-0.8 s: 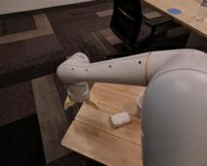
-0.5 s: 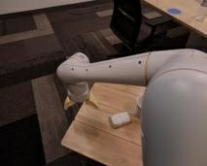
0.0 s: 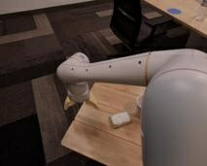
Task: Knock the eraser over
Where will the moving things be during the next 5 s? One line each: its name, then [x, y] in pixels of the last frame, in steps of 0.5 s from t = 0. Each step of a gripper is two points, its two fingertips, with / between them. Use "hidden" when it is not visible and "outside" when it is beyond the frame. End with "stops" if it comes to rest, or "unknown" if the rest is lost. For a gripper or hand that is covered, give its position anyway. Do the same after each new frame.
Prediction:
robot's right gripper: [71, 109]/[95, 106] [71, 109]/[95, 106] [71, 109]/[95, 106] [71, 109]/[95, 106] [71, 109]/[95, 106] [71, 109]/[95, 106] [71, 109]/[95, 106] [71, 109]/[95, 106] [74, 109]/[99, 108] [91, 112]/[116, 114] [95, 113]/[119, 115]

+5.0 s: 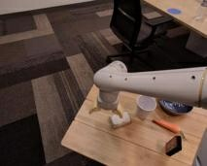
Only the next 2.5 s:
black rectangular eraser: [173, 146] [173, 146] [173, 146] [173, 146] [179, 149] [185, 154]
robot's right gripper: [95, 113]/[119, 115] [104, 119]/[129, 122] [116, 121]/[140, 125] [118, 124]/[143, 129] [138, 133]/[163, 141] [150, 137]/[178, 147]

